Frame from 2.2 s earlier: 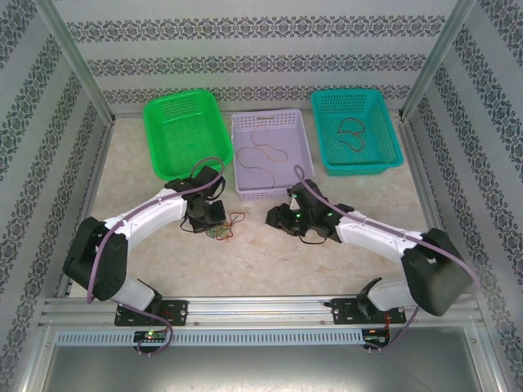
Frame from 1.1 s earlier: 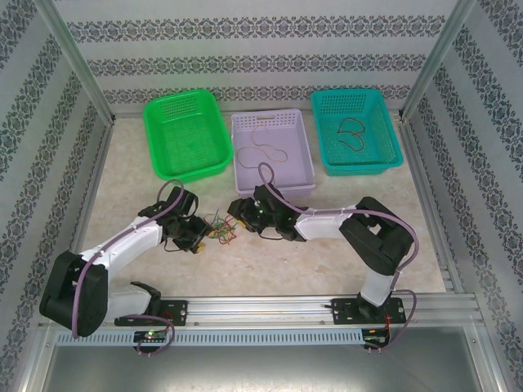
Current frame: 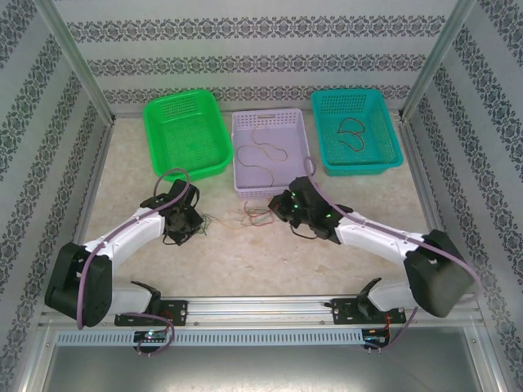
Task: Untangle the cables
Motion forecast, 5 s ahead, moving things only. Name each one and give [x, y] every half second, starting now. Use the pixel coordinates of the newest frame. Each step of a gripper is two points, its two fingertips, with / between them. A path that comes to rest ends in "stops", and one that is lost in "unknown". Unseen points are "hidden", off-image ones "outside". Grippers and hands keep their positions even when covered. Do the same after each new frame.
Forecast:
green cable: [257, 216] [313, 231] [400, 279] [406, 280] [406, 280] hidden hidden [361, 198] [303, 169] [284, 159] [277, 152]
red cable: [259, 214] [301, 216] [321, 220] [302, 213] [259, 217] [242, 218] stops
orange cable: [230, 221] [243, 215] [252, 216] [245, 214] [231, 222] [226, 225] stops
robot's left gripper: [194, 230]/[194, 230] [192, 222]/[192, 222] [193, 220]/[193, 220] [195, 219]/[195, 219] [200, 228]/[211, 222] [206, 218]/[220, 210] [207, 216]/[221, 208] [208, 194]/[227, 182] [236, 171]/[248, 154] [263, 186]/[270, 169] [273, 165]/[273, 147]
robot's right gripper: [270, 205]/[270, 206] [320, 208]/[321, 208] [341, 217]/[341, 217] [338, 206]/[353, 215] [405, 227]/[424, 248] [407, 253]/[418, 271] [411, 265]/[411, 266] [381, 178]/[381, 178] [306, 158]/[306, 158] [295, 148]/[295, 148] [284, 146]/[285, 147]

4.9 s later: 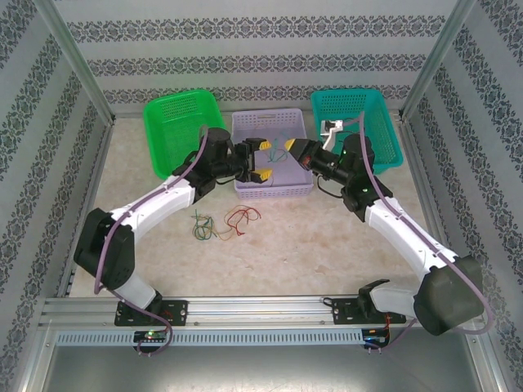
green cable: [278, 152] [276, 152] [278, 153] [283, 155] [280, 161] [279, 155] [277, 152] [277, 148] [288, 130] [276, 141] [266, 154]
robot's left gripper: [271, 169]/[270, 148] [275, 160]/[275, 160] [272, 165]/[272, 164] [266, 178]/[266, 177] [256, 200]/[256, 200] [255, 201]/[255, 201] [254, 201]/[254, 200] [253, 197]/[253, 197] [204, 182]/[214, 164] [244, 145]/[258, 143] [263, 154]/[272, 157]
robot's right gripper: [286, 145]/[286, 145] [285, 147]/[286, 147] [291, 149]/[291, 149] [301, 139]/[302, 139] [305, 130]/[305, 130] [298, 122]/[298, 122] [296, 118]/[297, 118] [297, 114]/[297, 114] [309, 91]/[309, 91] [289, 101]/[290, 101] [276, 117]/[276, 117]

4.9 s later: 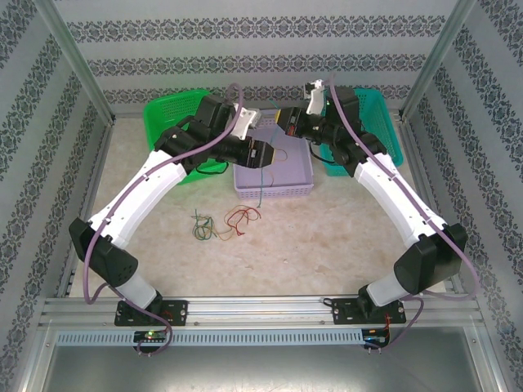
green cable: [267, 154] [261, 154] [226, 139] [184, 124] [187, 148] [184, 148] stops
red cable: [242, 218] [242, 218] [242, 218] [242, 218] [242, 218] [242, 218] [241, 218] [248, 217] [299, 205] [345, 183] [386, 149]
orange cable: [226, 225] [226, 225] [226, 225] [226, 225] [226, 225] [226, 225] [225, 226] [227, 225] [243, 214] [238, 215] [229, 221]
robot's left gripper: [261, 153]/[273, 157] [264, 154]/[264, 154] [228, 136]/[228, 136] [182, 112]/[182, 112] [173, 133]/[190, 124] [194, 223]/[210, 212] [203, 229]/[215, 220] [204, 228]/[205, 228] stops
robot's right gripper: [277, 116]/[277, 117] [274, 118]/[274, 118] [280, 115]/[292, 120] [273, 135]/[285, 138] [280, 147]/[293, 151] [255, 209]/[264, 208] [234, 241]/[246, 234] [251, 232]/[252, 232] [312, 217]/[312, 217] [352, 207]/[352, 207] [381, 173]/[381, 173]

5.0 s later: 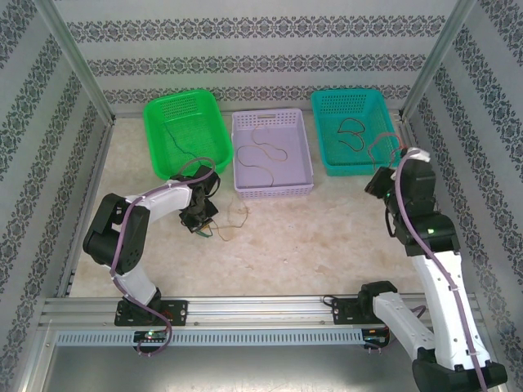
red cable: [386, 149] [376, 105] [307, 136] [284, 158] [286, 162] [288, 165] [289, 167] [285, 166] [281, 164] [276, 168] [269, 176]
orange cable: [229, 221] [235, 233] stops
green cable: [203, 229] [203, 225] [203, 218] stops
robot's left gripper: [204, 225]/[204, 225] [200, 222]/[208, 217] [198, 180]/[217, 168] [239, 142]/[256, 139] [244, 166]/[260, 171] [248, 171]/[248, 171] [242, 186]/[242, 186] [247, 193]/[247, 193] [201, 172]/[202, 155] [241, 116]/[255, 111] [248, 145]/[261, 144]
robot's right gripper: [382, 172]/[382, 172] [380, 124]/[380, 124] [322, 154]/[322, 153] [300, 174]/[301, 174] [294, 185]/[294, 185] [298, 180]/[298, 179] [314, 159]/[314, 160] [314, 143]/[315, 143] [302, 145]/[302, 145] [279, 172]/[279, 171] [276, 184]/[276, 184]

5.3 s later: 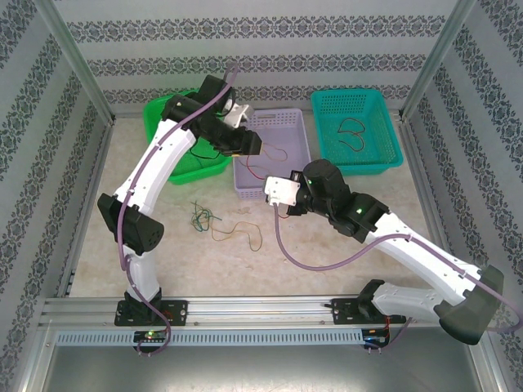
red cable: [266, 181] [262, 177] [257, 167] [298, 167] [356, 138] [365, 104] [347, 110] [345, 131] [342, 137] [342, 141] [342, 145]
robot's left gripper: [248, 154]/[259, 153] [251, 150]/[252, 150] [265, 119]/[266, 119] [253, 97]/[266, 76] [238, 108]/[259, 89] [250, 145]/[272, 130] [242, 149]/[264, 134] [242, 151]/[264, 136] [241, 156]/[263, 142] [209, 178]/[232, 163] [180, 228]/[192, 218]
robot's right gripper: [277, 186]/[277, 185] [275, 189]/[275, 189] [263, 187]/[263, 187] [295, 174]/[296, 174] [361, 126]/[361, 126] [384, 99]/[384, 99] [368, 114]/[368, 114] [362, 131]/[362, 131] [355, 124]/[357, 134] [355, 106]/[360, 122] [268, 198]/[280, 199]

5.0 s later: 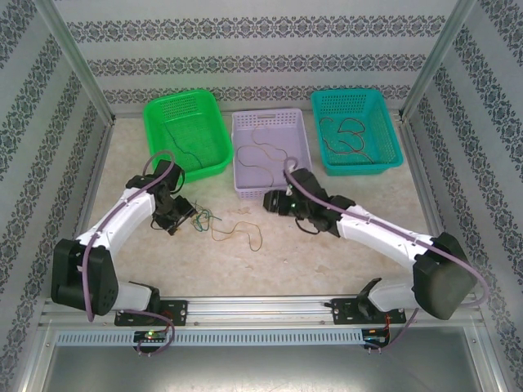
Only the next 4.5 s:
orange cable: [232, 232] [232, 232] [229, 233] [237, 218] [244, 220] [250, 221] [257, 224] [269, 235] stops
green cable: [203, 218] [203, 218] [203, 218] [198, 216] [206, 218] [215, 221] [223, 230] [235, 239] stops
robot's left gripper: [180, 228]/[192, 218] [189, 229]/[197, 223] [194, 225]/[194, 225] [185, 218]/[185, 218] [189, 212]/[189, 212] [180, 224]/[180, 224] [176, 225]/[176, 225] [186, 221]/[199, 213] [223, 228]/[232, 224] [235, 225]/[242, 224]
robot's right gripper: [267, 199]/[279, 201] [237, 243]/[249, 235] [233, 245]/[241, 235] [267, 229]/[268, 228] [291, 210]/[291, 210] [310, 214]/[311, 213] [319, 212]/[320, 212] stops

